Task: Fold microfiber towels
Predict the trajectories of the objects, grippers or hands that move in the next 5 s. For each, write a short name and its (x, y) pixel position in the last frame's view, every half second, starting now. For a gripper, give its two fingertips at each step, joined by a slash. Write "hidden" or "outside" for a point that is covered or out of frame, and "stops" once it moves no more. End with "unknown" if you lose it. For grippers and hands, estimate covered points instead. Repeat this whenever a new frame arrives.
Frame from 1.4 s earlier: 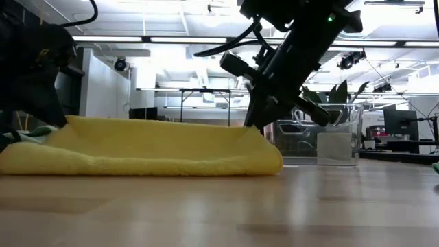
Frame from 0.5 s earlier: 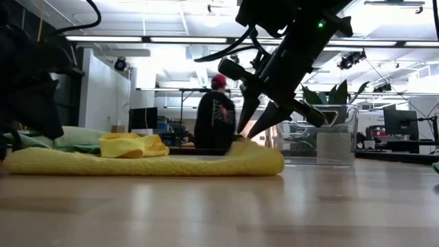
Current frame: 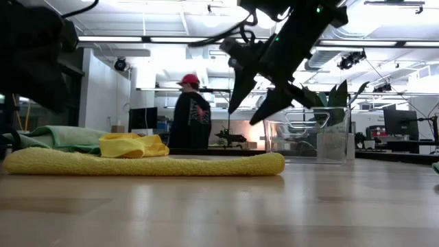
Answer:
yellow microfiber towel: (144, 164) (144, 164) (144, 164) (143, 164) (137, 165) (130, 166) (130, 167) (130, 167) (130, 162) (130, 152) (130, 140)
robot's left gripper: (63, 101)/(69, 91) (68, 89)/(72, 74) (65, 75)/(52, 53) (52, 133)/(23, 125) (32, 163)/outside (10, 167)/outside (10, 167)/outside outside outside outside outside
robot's right gripper: (230, 112)/(249, 123) (233, 103)/(250, 115) (245, 98)/(252, 113) (255, 100)/(250, 108) (255, 102)/(248, 108) (269, 141)/(249, 140) (271, 180)/(252, 173) (273, 181)/(265, 178) (270, 173)/(269, 173) (275, 153)/(275, 153) (271, 121)/(271, 121)

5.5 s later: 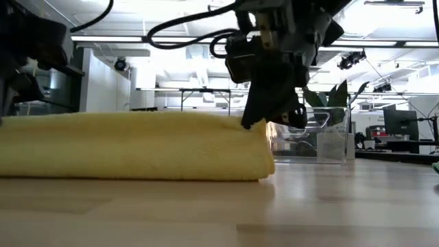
yellow microfiber towel: (127, 146) (129, 155) (128, 158) (126, 163) stops
robot's left gripper: outside (6, 134)/(6, 134) (10, 136)/(5, 133) (52, 96)/(46, 82) (61, 81)/(58, 54) outside/(13, 92) outside outside outside outside outside
robot's right gripper: (247, 130)/(247, 130) (245, 135)/(245, 135) (237, 131)/(245, 141) (229, 104)/(240, 121) (268, 131)/(281, 148) (265, 135)/(288, 156) (264, 135)/(287, 157) (264, 136)/(288, 157) (263, 136)/(289, 158) (264, 139)/(290, 161) (240, 153)/(266, 175)

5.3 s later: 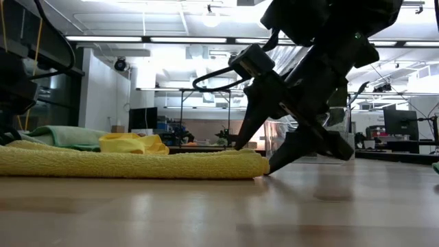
yellow microfiber towel: (126, 163) (127, 164) (153, 164) (249, 158) (265, 151) (264, 149) (273, 147) (274, 146) stops
robot's left gripper: outside outside (8, 154)/(8, 154) (83, 141)/(84, 141) (124, 142)/(124, 142) (125, 148)/(125, 148) (137, 151)/(137, 151) (123, 137)/(123, 137) (142, 136)/(142, 136) (144, 139)/(144, 139) (163, 166)/(163, 166)
robot's right gripper: (235, 154)/(260, 176) (228, 159)/(253, 181) (262, 167)/(264, 168) (343, 124)/(343, 124) (311, 102)/(311, 102) (311, 99)/(311, 99) (328, 92)/(328, 92) (331, 90)/(331, 90) (331, 90)/(331, 90) (331, 90)/(331, 90) (320, 85)/(320, 85)

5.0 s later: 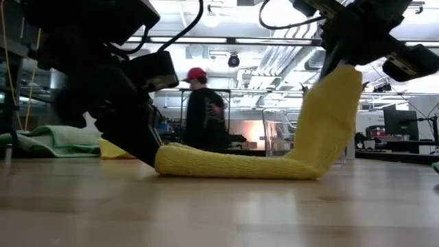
yellow microfiber towel: (276, 144) (263, 145) (239, 150) (236, 148) (236, 154) (231, 157) (225, 159) (219, 162) (214, 161) (209, 159) (207, 159)
robot's left gripper: (163, 166)/(163, 166) (167, 165)/(167, 165) (168, 164)/(168, 164) (168, 164)/(168, 164) (167, 161)/(167, 161) (164, 93)/(164, 93) (212, 98)/(212, 98) (196, 156)/(196, 156) (181, 97)/(181, 97) (138, 78)/(138, 78) (124, 76)/(124, 76)
robot's right gripper: (320, 85)/(320, 85) (264, 96)/(264, 96) (218, 122)/(218, 122) (206, 111)/(210, 116) (191, 59)/(206, 93) (254, 81)/(268, 106) (271, 141)/(272, 142) (279, 154)/(279, 154) (286, 144)/(286, 144) (257, 120)/(262, 126) (220, 111)/(231, 126)

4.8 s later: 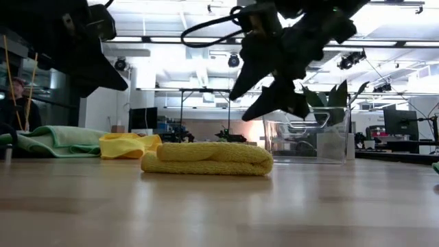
yellow microfiber towel: (207, 159) (207, 159) (233, 163) (239, 164) (236, 164) (241, 164) (257, 153) (277, 127) (298, 101) (273, 73) (219, 77)
robot's left gripper: (125, 77)/(125, 77) (124, 75)/(124, 75) (119, 76)/(119, 76) (117, 76)/(117, 76) (115, 76)/(115, 76) (116, 76)/(116, 76) (121, 44)/(121, 44) (128, 28)/(128, 28) (129, 29)/(129, 29) (130, 30)/(130, 30) (122, 30)/(122, 30)
robot's right gripper: (230, 102)/(242, 120) (225, 140)/(240, 151) (255, 138)/(278, 159) (248, 132)/(271, 148) (236, 162)/(260, 178) (239, 169)/(255, 180) (262, 108)/(262, 109) (279, 37)/(280, 37) (300, 71)/(300, 71) (271, 50)/(271, 50) (225, 38)/(225, 38)

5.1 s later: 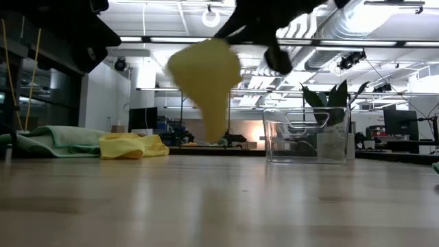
yellow microfiber towel: (207, 80) (181, 156) (181, 157) (181, 157) (183, 157) (186, 158) (190, 157) (194, 140) (185, 112) (160, 117) (137, 128)
robot's left gripper: (119, 31)/(119, 31) (113, 33)/(113, 33) (112, 36)/(112, 36) (122, 64)/(122, 62) (146, 118)/(149, 96) (156, 141)/(170, 111) (162, 128)/(172, 106) (177, 98)/(177, 97) (179, 51)/(179, 51) (164, 39)/(164, 39) (77, 90)/(75, 88)
robot's right gripper: (209, 49)/(209, 49) (201, 137)/(201, 137) (193, 125)/(203, 137) (239, 91)/(255, 112) (279, 112)/(289, 122) (284, 114)/(293, 122) (283, 113)/(292, 122) (270, 107)/(280, 118) (248, 75)/(259, 88) (244, 50)/(254, 65) (243, 50)/(253, 66)

